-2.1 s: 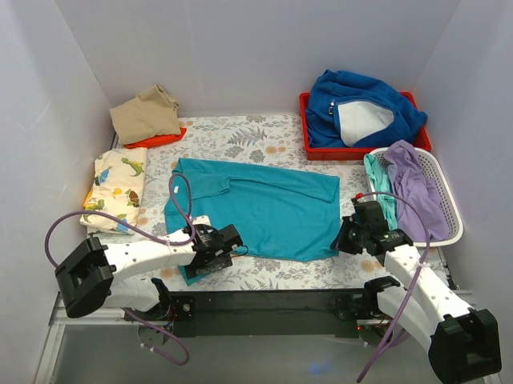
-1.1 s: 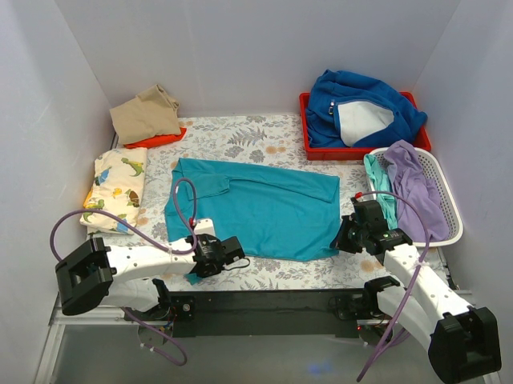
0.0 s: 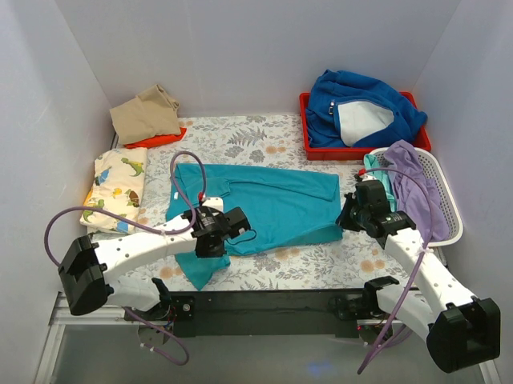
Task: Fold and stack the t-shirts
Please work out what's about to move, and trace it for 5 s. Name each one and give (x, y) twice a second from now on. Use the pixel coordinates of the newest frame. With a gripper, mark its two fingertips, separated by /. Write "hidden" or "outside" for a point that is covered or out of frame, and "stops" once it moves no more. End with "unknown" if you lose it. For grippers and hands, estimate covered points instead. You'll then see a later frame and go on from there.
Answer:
robot's left gripper: (206, 252)/(211, 252) (212, 242)/(226, 243) (220, 255)/(239, 256) (215, 267)/(234, 265) (215, 265)/(230, 262) (225, 259)/(227, 259) (221, 256)/(225, 257) (220, 258)/(238, 260) (224, 267)/(239, 267) (228, 267)/(230, 267) (236, 254)/(238, 255)
robot's right gripper: (337, 220)/(337, 220) (338, 214)/(338, 214) (337, 213)/(337, 213) (337, 213)/(337, 213) (336, 213)/(336, 213) (336, 213)/(336, 213) (339, 213)/(339, 213) stops

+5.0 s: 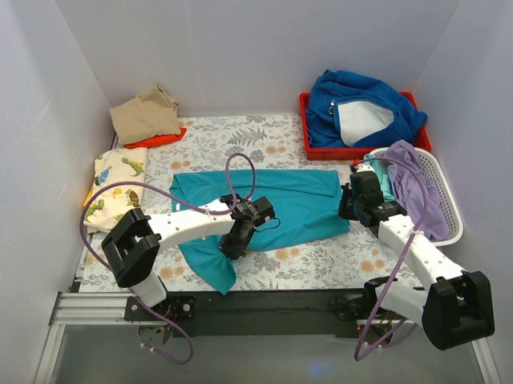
teal t-shirt: (252, 216) (253, 211) (253, 208) (253, 205) stops
robot's left gripper: (229, 257)/(231, 258) (227, 238)/(229, 238) (216, 228)/(218, 228) (203, 216)/(220, 222) (193, 197)/(218, 201) (196, 205)/(221, 208) (201, 212)/(229, 216) (210, 217)/(238, 218) (221, 254)/(249, 253) (212, 243)/(237, 237) (220, 249)/(224, 248)
robot's right gripper: (341, 210)/(341, 210) (340, 209)/(340, 209) (342, 209)/(342, 209) (345, 207)/(347, 207) (329, 179)/(335, 179) (301, 196)/(306, 196) (296, 205)/(300, 204) (278, 215)/(281, 214) (296, 206)/(301, 206) (301, 207)/(307, 206) (302, 207)/(307, 206)

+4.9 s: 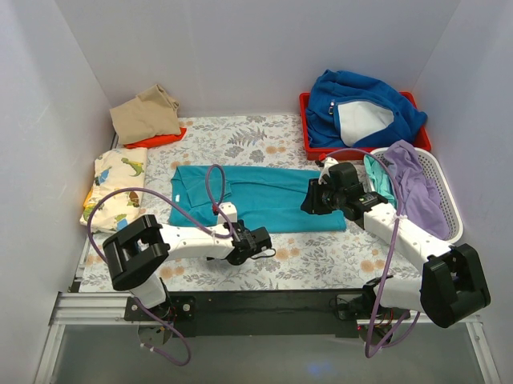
teal t-shirt: (250, 203) (250, 204) (252, 203) (253, 203) (253, 202) (253, 202) (253, 202) (256, 199) (262, 198) (266, 198) (268, 198)
robot's left gripper: (210, 249)/(231, 244) (227, 253)/(229, 252) (222, 240)/(224, 240) (204, 218)/(206, 218) (194, 206)/(196, 206) (183, 192)/(201, 198) (189, 205)/(215, 206) (190, 229)/(216, 225) (174, 220)/(200, 222) (219, 200)/(241, 196) (233, 202)/(255, 195)
robot's right gripper: (302, 207)/(307, 206) (302, 207)/(308, 206) (303, 208)/(308, 207) (303, 209)/(308, 208) (303, 211)/(307, 211) (302, 212)/(306, 212) (305, 210)/(309, 209) (309, 213)/(314, 213) (324, 208)/(328, 207) (304, 192)/(311, 192) (294, 199)/(308, 199)

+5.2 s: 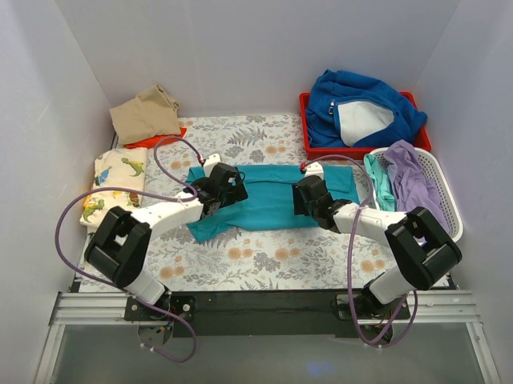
teal t-shirt: (269, 198) (269, 198) (268, 198) (265, 197) (257, 202) (251, 208) (247, 208) stops
robot's left gripper: (221, 200)/(243, 192) (213, 201)/(235, 193) (208, 196)/(229, 187) (207, 178)/(229, 170) (224, 154)/(246, 152) (244, 141)/(265, 142) (221, 123)/(247, 121) (194, 169)/(217, 158) (188, 163)/(209, 149) (189, 164)/(209, 150) (192, 159)/(212, 146)
robot's right gripper: (298, 203)/(313, 201) (311, 183)/(326, 181) (310, 193)/(324, 191) (301, 210)/(313, 208) (270, 235)/(282, 230) (246, 257)/(257, 248) (276, 182)/(292, 176) (258, 151)/(268, 148) (245, 157)/(252, 156) (240, 158)/(245, 158) (235, 158)/(240, 157)

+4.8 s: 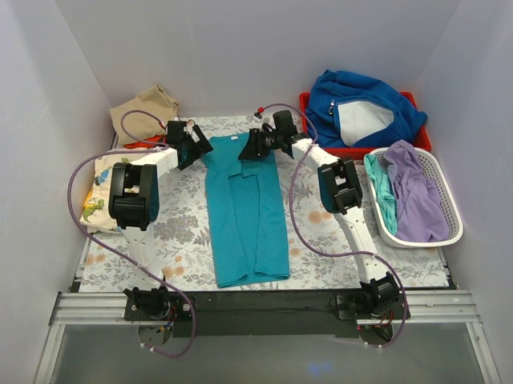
robot's left gripper: (191, 163)/(211, 149) (194, 154)/(213, 140) (200, 150)/(218, 138) (201, 150)/(219, 138) (201, 150)/(219, 138) (202, 150)/(220, 138) (203, 150)/(221, 138) (207, 150)/(226, 140) (205, 150)/(225, 140) (200, 148)/(221, 138) (201, 147)/(221, 138)
robot's right gripper: (238, 158)/(243, 158) (233, 157)/(238, 156) (236, 156)/(236, 156) (236, 145)/(236, 145) (239, 137)/(242, 136) (242, 153)/(245, 152) (236, 155)/(240, 154) (238, 155)/(238, 155) (239, 142)/(239, 142) (250, 157)/(250, 157) (254, 153)/(254, 153)

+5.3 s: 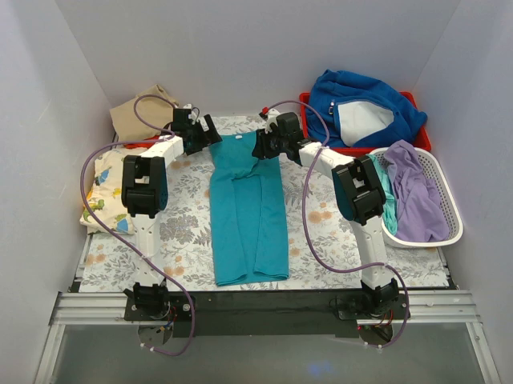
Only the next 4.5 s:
robot's left gripper: (202, 149)/(222, 140) (221, 143)/(240, 135) (225, 159)/(244, 151) (223, 149)/(242, 143) (212, 180)/(235, 171) (205, 249)/(229, 237) (215, 265)/(238, 251) (218, 279)/(240, 264) (222, 281)/(226, 278) (220, 282)/(222, 281)
robot's right gripper: (253, 154)/(259, 151) (239, 156)/(243, 154) (244, 179)/(247, 177) (247, 177)/(252, 174) (278, 204)/(286, 200) (291, 254)/(300, 252) (285, 266)/(293, 265) (279, 266)/(287, 265) (279, 267)/(284, 266) (280, 267)/(281, 267)

